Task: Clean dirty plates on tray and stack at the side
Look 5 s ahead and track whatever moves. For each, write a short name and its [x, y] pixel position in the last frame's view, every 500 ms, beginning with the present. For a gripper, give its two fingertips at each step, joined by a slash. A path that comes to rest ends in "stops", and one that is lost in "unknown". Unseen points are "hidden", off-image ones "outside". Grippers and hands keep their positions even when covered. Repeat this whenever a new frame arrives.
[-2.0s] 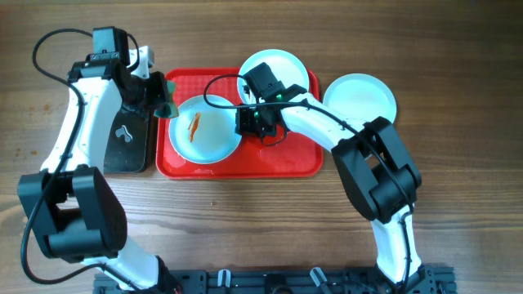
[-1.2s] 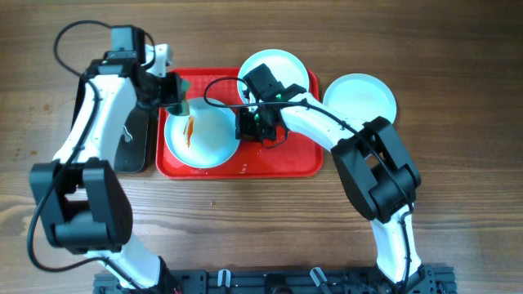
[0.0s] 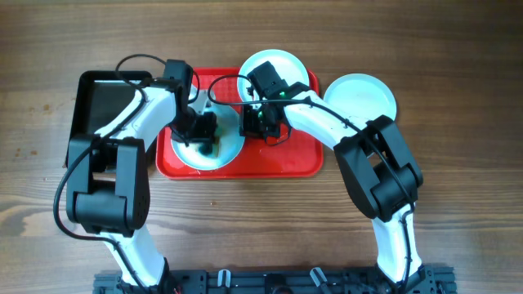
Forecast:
light blue plate: [208, 136] [203, 128] [199, 123] [201, 129] [204, 125] [197, 135] [199, 136] [204, 130] [204, 130] [202, 130] [199, 131]
green and yellow sponge: [207, 142] [199, 132] [191, 125] [190, 130] [207, 123] [194, 136] [190, 143] [196, 139] [190, 139] [195, 135] [202, 131]
robot's left gripper: [213, 140]/[213, 140] [197, 136]/[197, 136] [181, 118]/[181, 118] [191, 130]/[191, 130] [209, 115]/[209, 115] [188, 133]/[188, 133] [190, 144]/[190, 144] [197, 134]/[197, 134] [186, 140]/[186, 140] [195, 145]/[195, 145] [214, 122]/[214, 122]

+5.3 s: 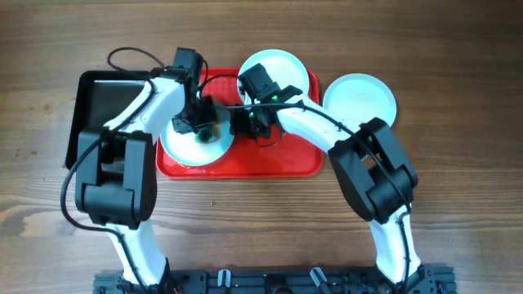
light blue plate: [197, 131] [197, 133] [201, 129] [197, 129] [200, 129] [201, 131] [220, 120] [238, 109] [241, 107] [233, 112] hidden
green and yellow sponge: [207, 128] [186, 136] [206, 132] [195, 130] [205, 130] [172, 89] [169, 92] [166, 96] stops
robot's left gripper: [203, 126]/[204, 126] [181, 136]/[181, 136] [209, 125]/[209, 125] [192, 127]/[192, 127] [207, 128]/[207, 128] [173, 89]/[173, 88] [163, 94]/[163, 94] stops
robot's right gripper: [233, 132]/[234, 132] [233, 134]/[234, 134] [237, 131]/[237, 131] [233, 133]/[233, 133] [235, 133]/[235, 133] [230, 130]/[237, 132] [235, 133]/[236, 133] [278, 96]/[278, 96] [254, 81]/[254, 80] [246, 95]/[246, 95] [256, 97]/[256, 97]

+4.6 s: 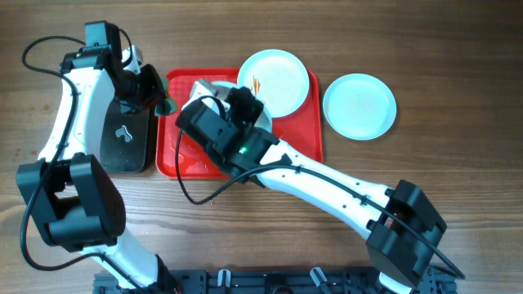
light blue plate: [231, 113] hidden [244, 111] [337, 80] [360, 92] [360, 106] stops
light blue plate: [273, 83] [273, 83] [273, 83] [273, 83] [273, 83] [273, 83] [273, 83] [271, 93] [253, 110] [225, 127] [223, 127]
robot's right gripper: [246, 89]/[246, 88] [259, 98]/[260, 98] [279, 94]/[279, 94] [385, 79]/[386, 79] [397, 104]/[398, 104] [371, 82]/[384, 88] [300, 79]/[316, 82] [304, 90]/[306, 90] [293, 116]/[293, 116] [244, 109]/[261, 110] [246, 116]/[255, 116]

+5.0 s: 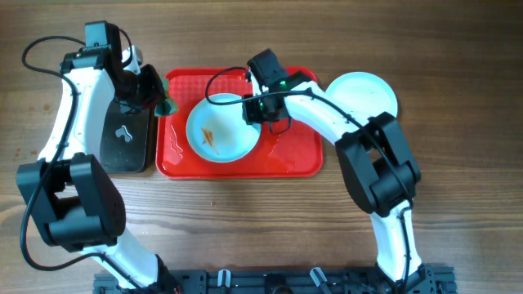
light blue plate: [223, 127] [224, 113] [225, 110] [226, 110] [227, 110] [225, 104] [213, 121] [217, 121] [216, 113] [218, 110] [220, 109]
green and yellow sponge: [165, 97] [165, 97] [179, 103] [197, 109] [215, 116] [227, 97] [210, 115] [214, 124] [210, 114] [206, 106] [226, 116]
robot's left gripper: [162, 97]/[163, 97] [162, 97]/[163, 97] [186, 90]/[186, 90] [200, 98]/[200, 98] [220, 112]/[221, 112] [226, 93]/[226, 93] [207, 111]/[207, 111] [217, 122]/[217, 122] [203, 106]/[203, 106] [198, 101]/[198, 101] [232, 111]/[232, 111]
robot's right gripper: [246, 116]/[255, 116] [253, 110]/[264, 113] [259, 111]/[259, 111] [259, 111]/[259, 111] [261, 110]/[261, 110] [259, 109]/[259, 109] [250, 114]/[250, 114] [252, 114]/[252, 114] stops

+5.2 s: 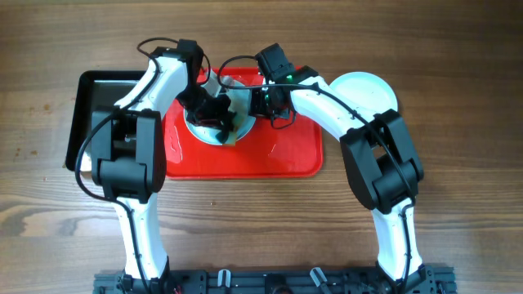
light blue plate: [220, 111] [216, 104] [219, 103] [217, 106] [215, 105] [213, 100] [212, 106] [214, 120] [228, 114] [257, 82] [269, 68]
green and yellow sponge: [229, 130] [203, 114] [212, 95] [212, 113] [207, 115] [198, 98] [195, 91] [166, 91] stops
robot's left gripper: [231, 128]/[231, 128] [201, 108]/[201, 108] [215, 89]/[215, 89] [238, 122]/[238, 122] [205, 113]/[205, 113] [188, 93]/[189, 93] [186, 84]/[186, 84] [157, 83]/[157, 83] [160, 85]/[160, 85] stops
robot's right gripper: [255, 112]/[255, 112] [252, 112]/[252, 112] [254, 111]/[254, 111] [254, 112]/[254, 112] [250, 113]/[250, 113] [249, 111]/[249, 111] [249, 112]/[250, 112] [243, 113]/[252, 115] [251, 120]/[251, 120] [293, 71]/[294, 71] [294, 63]/[294, 63]

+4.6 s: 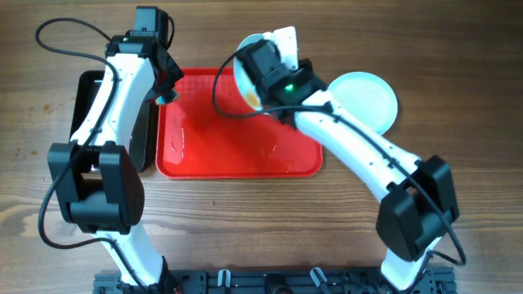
light blue plate: [263, 75] [271, 66] [267, 68] [300, 84] [342, 97] [359, 103] stops
green and yellow sponge: [167, 93] [167, 93] [167, 93] [167, 93] [167, 93] [141, 106] [111, 120] [107, 126] [104, 130] stops
robot's left gripper: [161, 86]/[161, 86] [161, 86]/[161, 86] [161, 86]/[161, 86] [161, 86]/[161, 86] [161, 86]/[161, 86] [153, 96]/[153, 96] [98, 116]/[98, 116] [101, 123]/[116, 119] [76, 110]/[118, 98] [48, 94]/[104, 78] [49, 94]/[104, 78]
robot's right gripper: [297, 68]/[297, 68] [295, 63]/[295, 63] [292, 64]/[292, 64] [309, 89]/[309, 89] [402, 93]/[402, 94] [378, 105]/[400, 113] [357, 79]/[386, 86] [356, 82]/[386, 90] [360, 76]/[391, 83] [386, 48]/[434, 53] [407, 39]/[441, 70]

